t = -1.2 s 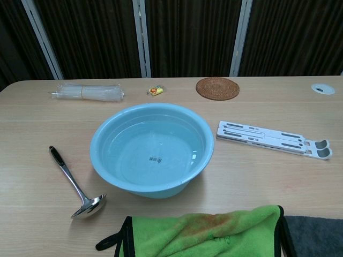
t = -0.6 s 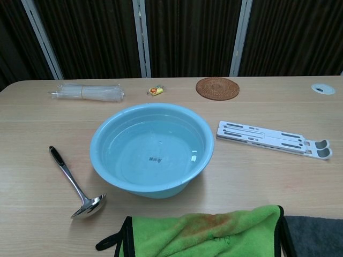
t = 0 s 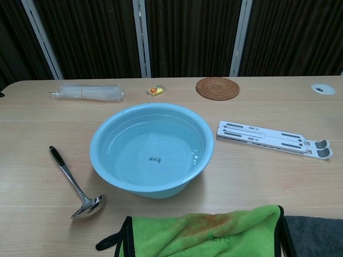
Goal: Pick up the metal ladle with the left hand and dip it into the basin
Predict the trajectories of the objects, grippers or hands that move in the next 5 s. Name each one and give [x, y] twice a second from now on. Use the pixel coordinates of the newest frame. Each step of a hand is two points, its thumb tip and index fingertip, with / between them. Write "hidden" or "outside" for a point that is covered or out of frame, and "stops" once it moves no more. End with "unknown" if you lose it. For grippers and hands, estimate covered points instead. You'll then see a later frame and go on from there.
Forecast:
metal ladle with black handle: [78, 188] [78, 188] [78, 188] [78, 188] [78, 188] [78, 188] [77, 189] [78, 187] [71, 193] [57, 204] [60, 194]
left robot hand: [0, 143]/[0, 129] [24, 152]/[31, 140] [69, 169]/[76, 158] [70, 172]/[78, 162] [61, 174]/[68, 164] [61, 176]/[68, 167] [63, 176]/[68, 169] [60, 175]/[63, 170] [46, 179]/[48, 173] [23, 185]/[26, 179] [18, 172]/[21, 165]

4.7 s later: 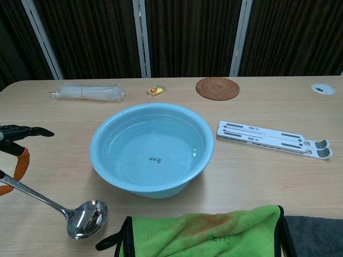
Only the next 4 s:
metal ladle with black handle: [54, 205] [64, 186] [75, 148] [87, 128] [110, 124] [134, 127] [144, 135] [145, 140] [144, 139]
left robot hand: [13, 187]/[16, 180] [21, 162]/[25, 155] [34, 129]/[37, 122] [55, 114]/[56, 108] [83, 112]/[83, 107] [109, 114]/[110, 109] [120, 122]/[121, 117] [121, 127]/[122, 121] [120, 125]/[121, 119]

